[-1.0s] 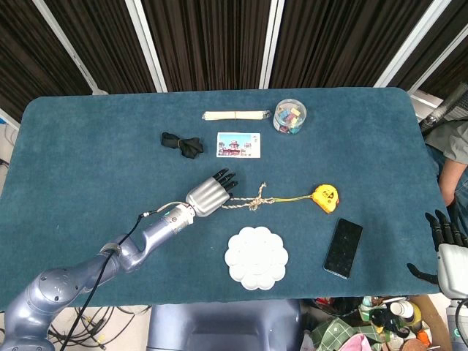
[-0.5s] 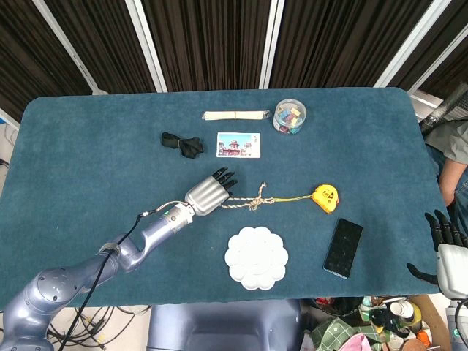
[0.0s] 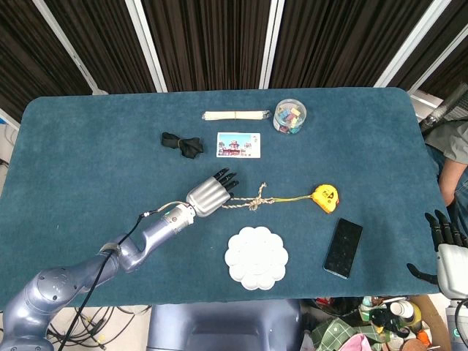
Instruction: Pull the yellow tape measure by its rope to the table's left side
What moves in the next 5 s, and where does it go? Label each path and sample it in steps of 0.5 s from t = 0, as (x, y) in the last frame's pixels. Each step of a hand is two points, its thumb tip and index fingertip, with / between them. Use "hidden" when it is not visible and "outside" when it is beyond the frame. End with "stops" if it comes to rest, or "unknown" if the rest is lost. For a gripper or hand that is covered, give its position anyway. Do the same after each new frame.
yellow tape measure: (325, 198) (325, 198) (325, 198) (322, 197) (298, 192) (254, 183) (205, 179) (159, 179) (127, 182) stops
knotted beige rope: (251, 200) (251, 200) (250, 200) (246, 199) (221, 190) (176, 184) (125, 191) (76, 199) (51, 209) (93, 203) (107, 202)
left robot hand: (233, 195)/(238, 182) (232, 196)/(238, 184) (231, 196)/(236, 184) (224, 192)/(229, 181) (199, 181)/(202, 169) (151, 173)/(155, 161) (93, 182)/(98, 168) (40, 194)/(43, 180) (17, 202)/(20, 188) (89, 184)/(93, 170) (109, 208)/(128, 171)

